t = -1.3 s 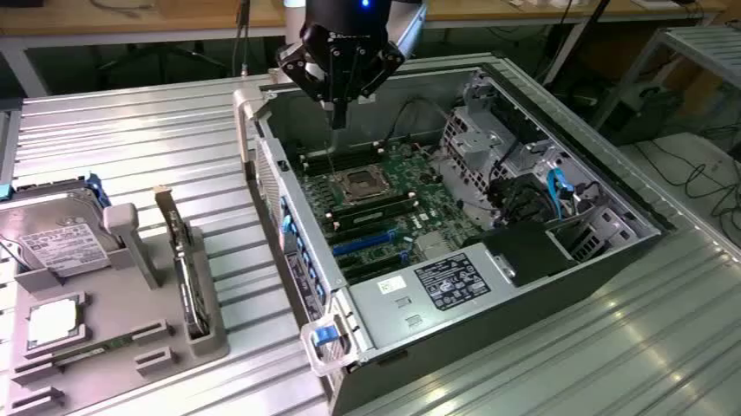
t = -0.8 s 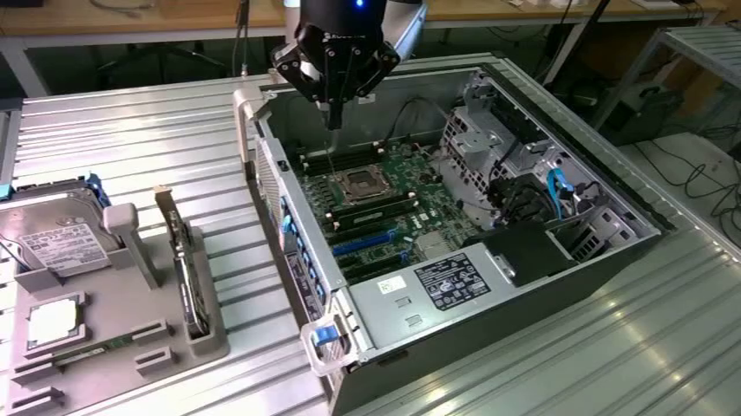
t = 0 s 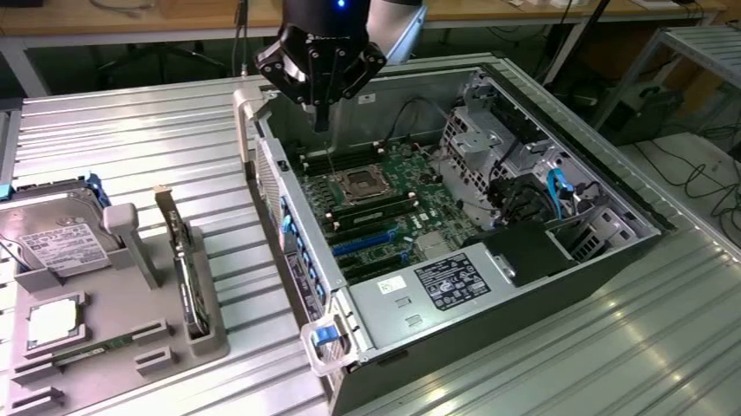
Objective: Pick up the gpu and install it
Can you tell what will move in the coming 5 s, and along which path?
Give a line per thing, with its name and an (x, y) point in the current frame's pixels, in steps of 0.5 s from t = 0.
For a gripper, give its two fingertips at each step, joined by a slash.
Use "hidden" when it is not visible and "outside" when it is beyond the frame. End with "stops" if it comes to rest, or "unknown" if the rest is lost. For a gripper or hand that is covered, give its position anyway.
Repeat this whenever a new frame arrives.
gripper: (320, 127)/(320, 127) (319, 127)/(318, 127) (317, 127)/(317, 127) (315, 127)/(315, 128) (314, 128)/(313, 128) (312, 128)/(311, 128) (310, 128)/(309, 128) (308, 129)/(307, 129) stops

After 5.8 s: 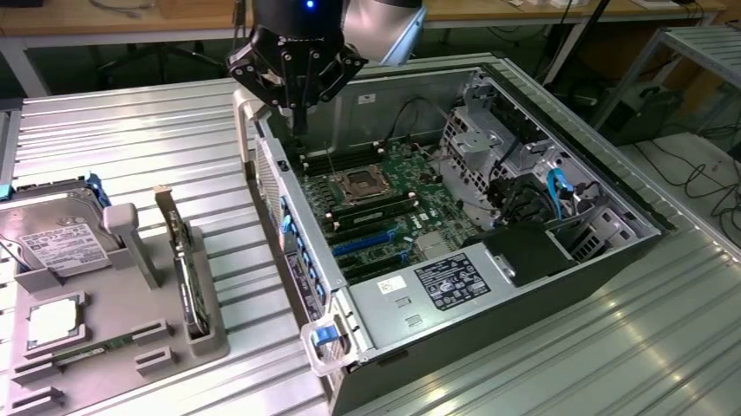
gripper: (299, 130)/(299, 130) (297, 131)/(297, 131) (295, 131)/(295, 131) (293, 131)/(292, 131) (290, 132)/(290, 132) (287, 133)/(287, 133) (285, 133)/(284, 133) (281, 134)/(281, 134) (278, 134)/(277, 134) (274, 135)/(274, 135) (271, 136)/(270, 136)

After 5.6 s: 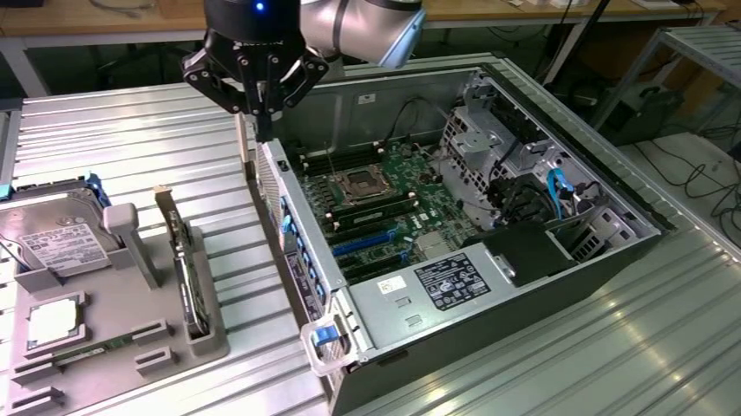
gripper: (266, 137)/(265, 137) (262, 138)/(261, 138) (258, 139)/(258, 139) (254, 139)/(254, 139) (251, 140)/(250, 140) (247, 141)/(246, 141) (243, 142)/(242, 142) (239, 143)/(238, 143) (234, 145)/(233, 145) (228, 147)/(228, 147) (223, 150)/(223, 150)

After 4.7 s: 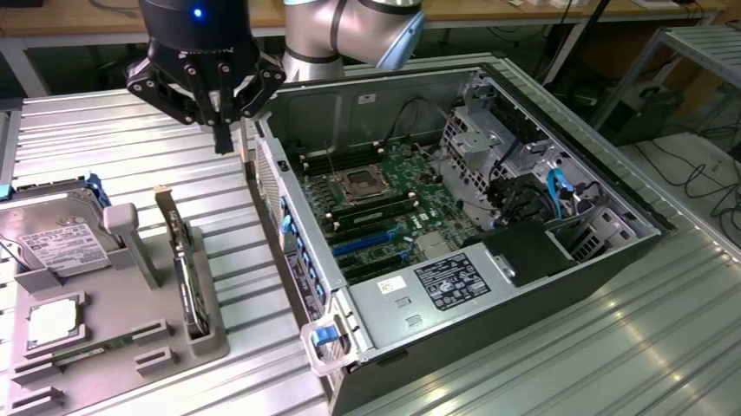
gripper: (226, 148)/(226, 148) (221, 150)/(221, 151) (217, 153)/(216, 153) (212, 155)/(212, 155) (204, 157)/(204, 157) (197, 160)/(196, 160) (189, 163)/(188, 163) (177, 167)/(176, 168) (166, 172)/(166, 172) (156, 176)/(155, 176) (145, 179)/(145, 179)

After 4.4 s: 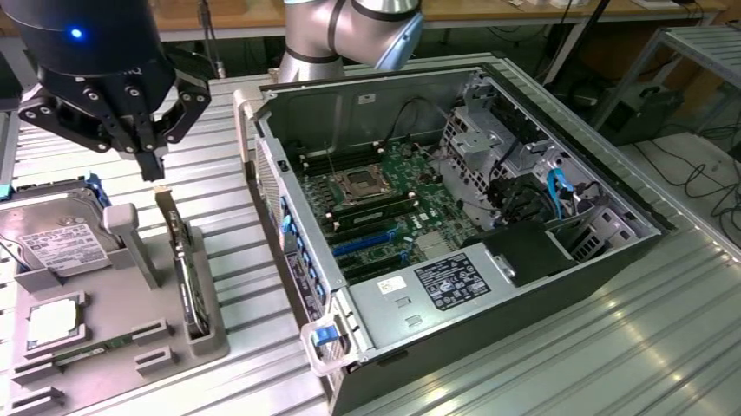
gripper: (158, 175)/(157, 175) (147, 178)/(147, 178) (135, 182)/(135, 183) (134, 183)/(133, 183) (134, 183)/(133, 183) (135, 183)/(133, 183) (149, 180)/(118, 185) (160, 177)/(105, 186) (164, 180)/(103, 191) stops

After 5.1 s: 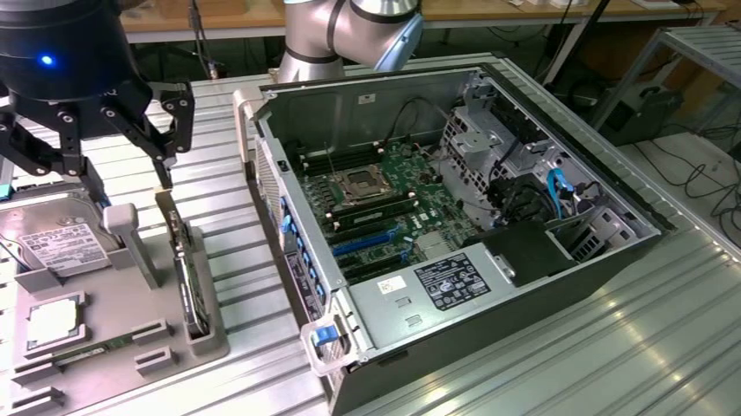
gripper: (165, 184)/(105, 196) (166, 187)/(106, 199) (167, 191)/(108, 203) (169, 197)/(111, 209) (171, 201)/(113, 213) (171, 202)/(114, 214) (172, 202)/(114, 215) (172, 203)/(115, 216) (173, 206)/(116, 218) (174, 208)/(117, 221) (175, 212)/(119, 224)

